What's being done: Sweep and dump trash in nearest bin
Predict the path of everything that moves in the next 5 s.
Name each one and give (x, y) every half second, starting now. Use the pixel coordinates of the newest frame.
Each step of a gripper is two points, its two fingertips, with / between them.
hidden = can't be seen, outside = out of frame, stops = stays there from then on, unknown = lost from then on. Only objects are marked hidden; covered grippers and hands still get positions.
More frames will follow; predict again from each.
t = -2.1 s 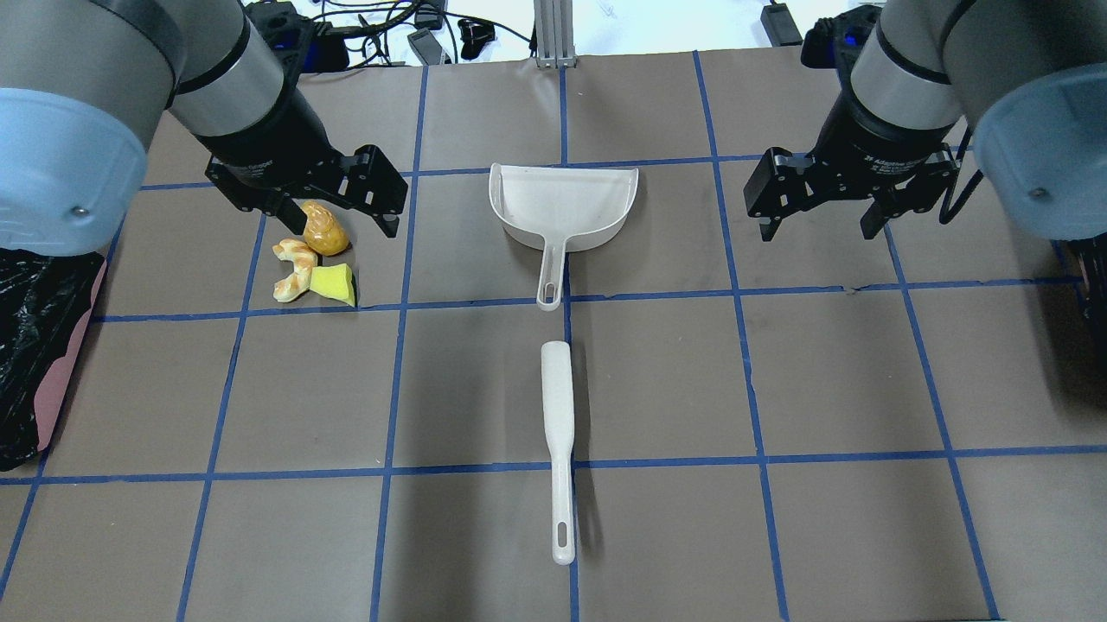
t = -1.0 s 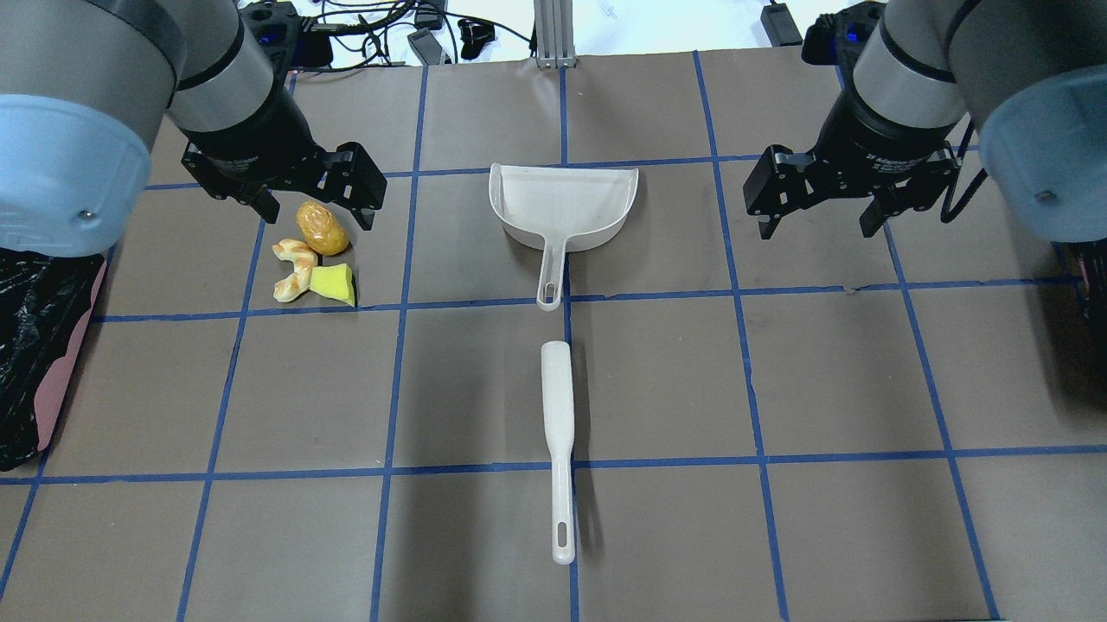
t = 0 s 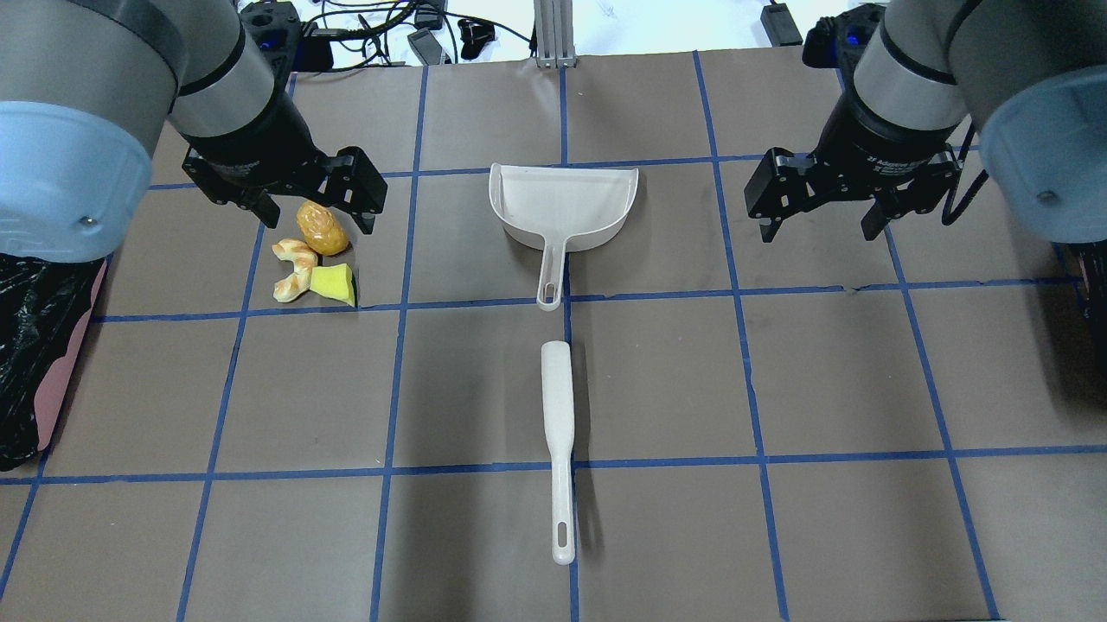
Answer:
robot's left gripper: (281, 223)/(367, 228) (280, 224)/(367, 229) (289, 220)/(374, 224) (320, 173)/(398, 177) (377, 161)/(445, 164) (455, 194)/(519, 196) (501, 249)/(563, 253) (514, 273)/(573, 275) (520, 278)/(571, 277) (522, 281)/(568, 280) (533, 282)/(555, 282)
robot's right gripper: (767, 234)/(861, 233) (769, 234)/(864, 232) (763, 233)/(858, 233) (716, 272)/(810, 274) (659, 353)/(750, 353) (600, 437)/(686, 434) (548, 473)/(626, 469) (522, 498)/(597, 496) (523, 515)/(591, 511) (530, 519)/(590, 518) (543, 519)/(577, 519)

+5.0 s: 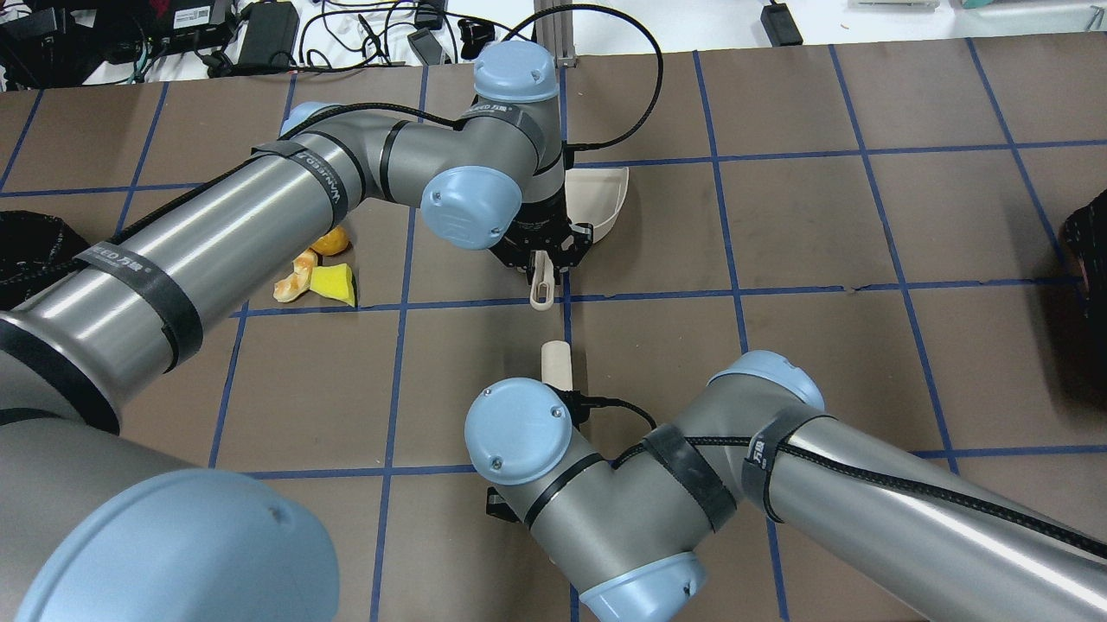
white dustpan: (553, 214) (546, 188) (495, 166) (399, 162) (312, 182) (237, 215) (193, 240) (188, 250) (198, 255) stops
white hand brush: (557, 446) (554, 441) (544, 421) (534, 376) (521, 318) (501, 273) (480, 250) (459, 245) (431, 259) (399, 274) (366, 280)
robot's left gripper: (533, 282)/(555, 282) (512, 256)/(534, 258) (418, 233)/(440, 240) (304, 216)/(321, 228) (186, 218)/(195, 233) (96, 228)/(95, 247) (54, 218)/(47, 237) (72, 222)/(64, 240) (84, 229)/(76, 247) stops
robot's right gripper: (543, 519)/(576, 519) (546, 515)/(569, 515) (534, 493)/(555, 493) (519, 450)/(541, 453) (499, 390)/(521, 393) (473, 346)/(495, 350) (452, 320)/(473, 324) (439, 311)/(459, 314) (411, 319)/(431, 322) (382, 340)/(401, 343) (349, 340)/(367, 343)

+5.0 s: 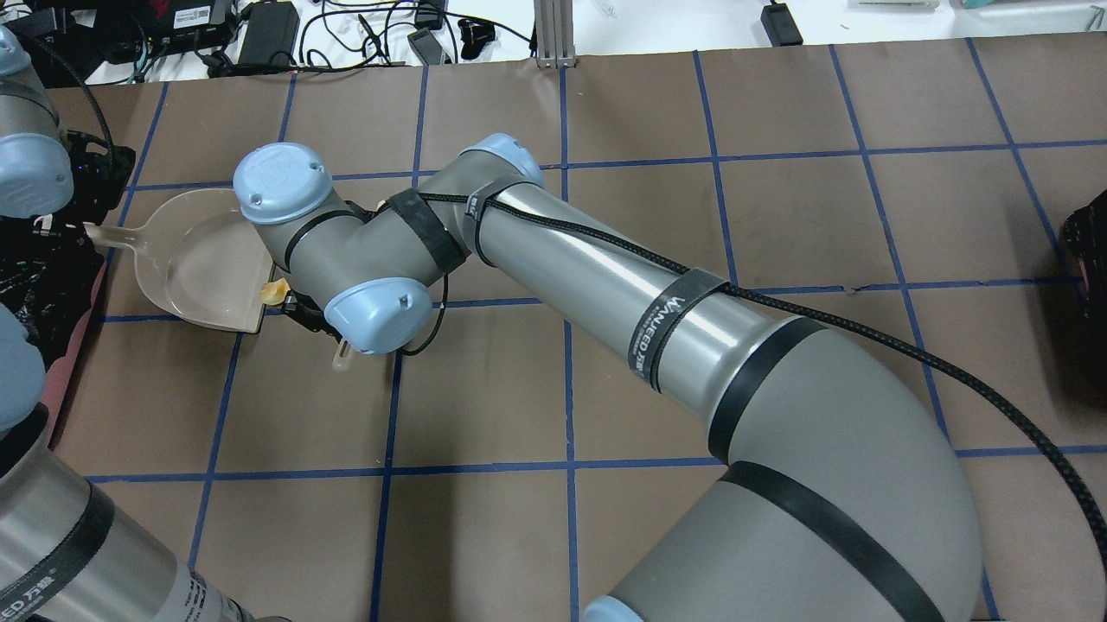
white hand brush: (365, 280) (339, 290) (310, 295) (280, 301) (251, 310) (230, 301) (234, 264) (264, 233) (307, 209) (305, 231) (273, 276)
orange-brown oval bun: hidden (320, 226) (308, 221) (298, 217) (293, 217) (291, 216) hidden hidden (285, 216) hidden hidden
small croissant: (284, 275) hidden hidden hidden (195, 276) stops
robot's right gripper: (348, 341)/(367, 343) (321, 348)/(339, 351) (288, 354)/(306, 358) (253, 359)/(272, 363) (221, 368)/(240, 373) (189, 368)/(209, 374) (201, 329)/(222, 335) (245, 274)/(265, 279) (294, 258)/(313, 261) (294, 289)/(313, 292) (246, 343)/(266, 346)

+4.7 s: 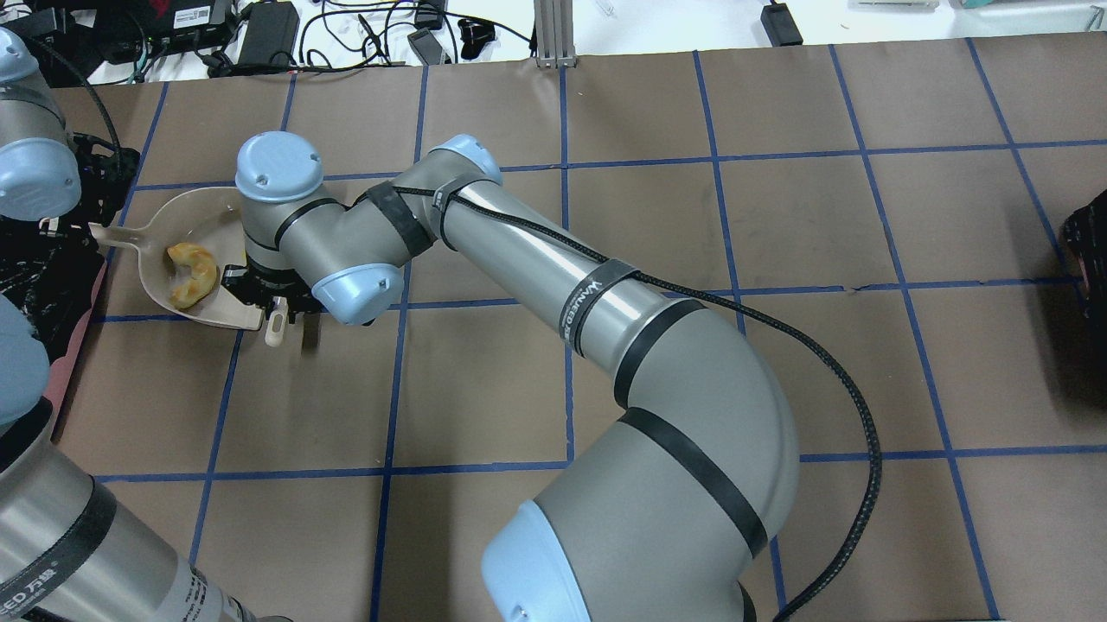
white dustpan: (206, 256) (206, 256) (206, 256) (206, 256) (208, 254) (226, 240) (189, 233) (151, 225) (63, 233) hidden hidden
white hand brush: (294, 252) (255, 296) (232, 315) (263, 251) (322, 250) (461, 281) (504, 317) (547, 352) (575, 389) (564, 416) (555, 433)
orange-brown oval bun: hidden (249, 216) (247, 216) hidden (246, 218) (265, 204) (226, 194) (186, 183) (87, 190) hidden hidden
small croissant: (192, 275) (192, 275) hidden (190, 273) (192, 272) (213, 261) (177, 257) (141, 254) (51, 268) hidden hidden
yellow sponge piece: hidden hidden hidden hidden (229, 268) (252, 256) (217, 248) (181, 241) (86, 249) hidden hidden
robot's left gripper: (96, 234)/(89, 251) (95, 233)/(88, 251) (95, 234)/(88, 251) (95, 234)/(89, 251) (97, 234)/(90, 251) (116, 228)/(111, 245) (122, 219)/(118, 238) (73, 219)/(68, 238) outside outside outside
robot's right gripper: (274, 314)/(293, 316) (227, 363)/(247, 366) (205, 378)/(226, 382) (233, 317)/(253, 321) (300, 316)/(320, 319) (441, 351)/(461, 352) (518, 401)/(538, 400) (553, 424)/(574, 425) (570, 467)/(591, 469) (552, 492)/(574, 493) (543, 507)/(564, 507)

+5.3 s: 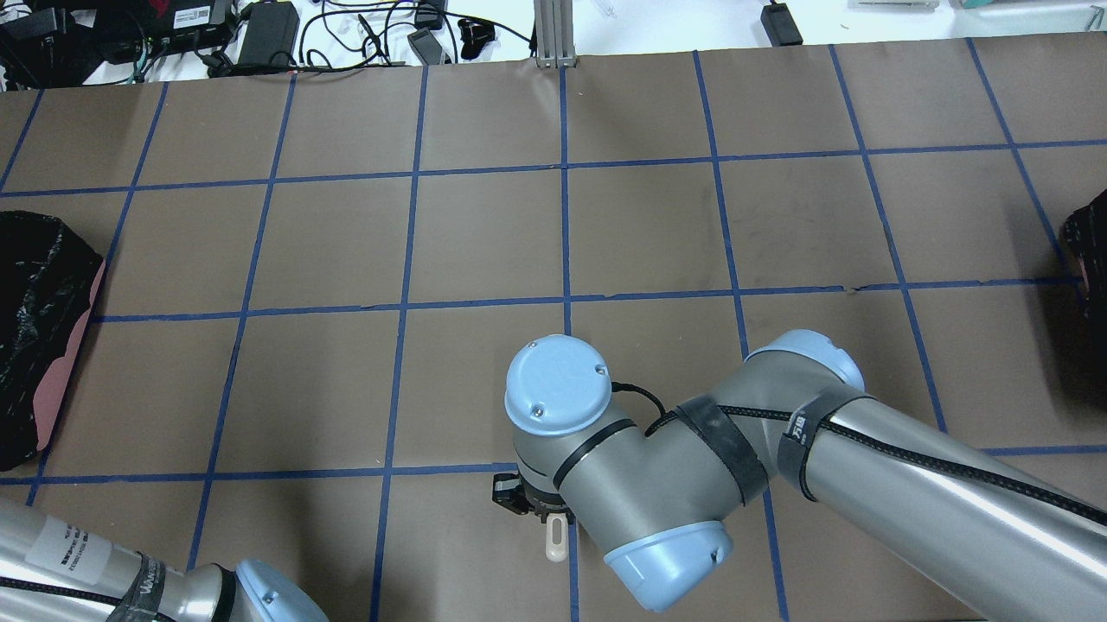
white dustpan: hidden hidden hidden hidden hidden (22, 133) (115, 84) (262, 78) (368, 94) (449, 120) (517, 159)
robot's left gripper: outside outside outside outside outside outside outside (182, 140)/(202, 149) (317, 165)/(340, 166) (410, 190)/(432, 191) (479, 218)/(500, 219)
robot's right gripper: (547, 516)/(568, 516) (553, 523)/(574, 523) (553, 522)/(574, 522) (554, 522)/(575, 522) (554, 521)/(575, 521) (561, 514)/(582, 514) (565, 510)/(587, 510) (559, 506)/(590, 506) (530, 472)/(589, 471) (543, 417)/(621, 412) (604, 334)/(685, 329)

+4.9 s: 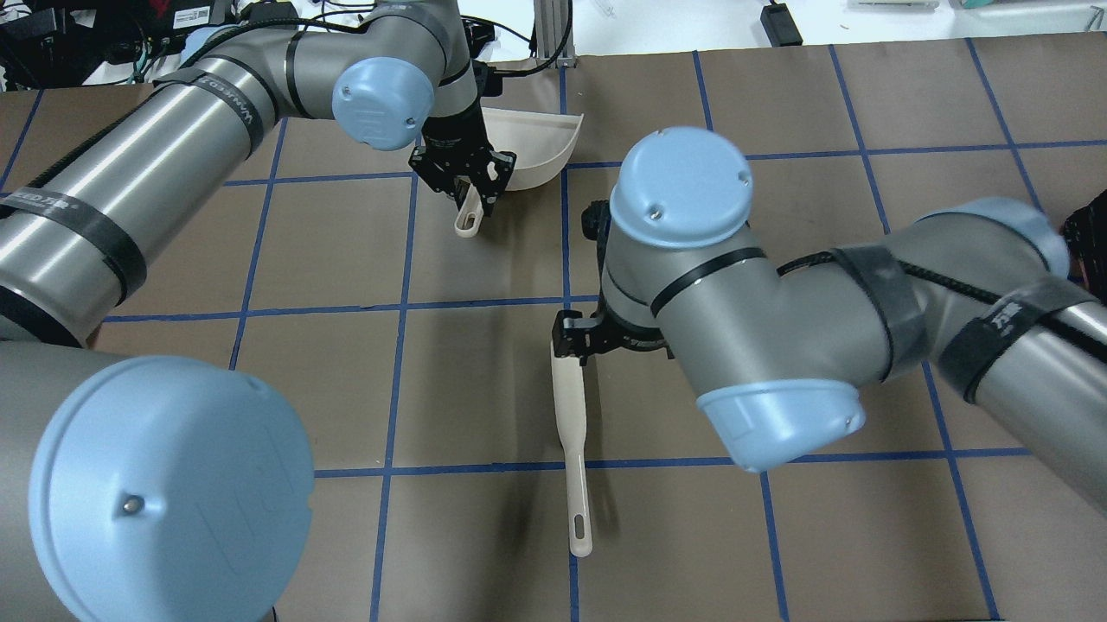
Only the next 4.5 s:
white dustpan: (507, 152) (544, 178) (551, 194) (549, 202) (562, 208) stops
robot's left gripper: (464, 212)/(485, 214) (508, 237)/(530, 239) (526, 256)/(549, 257) (529, 263)/(551, 262) (545, 269)/(567, 269) (551, 272)/(573, 272) (529, 254)/(592, 252) (474, 219)/(547, 213) (413, 244)/(502, 237) (349, 311)/(440, 304)
robot's right gripper: (584, 358)/(664, 353) (676, 263)/(760, 262) (737, 197)/(826, 194) (776, 185)/(864, 179) (770, 204)/(857, 201) (759, 213)/(845, 210) (759, 210)/(847, 210) (768, 198)/(858, 199) (749, 207)/(839, 206) (749, 210)/(839, 207)

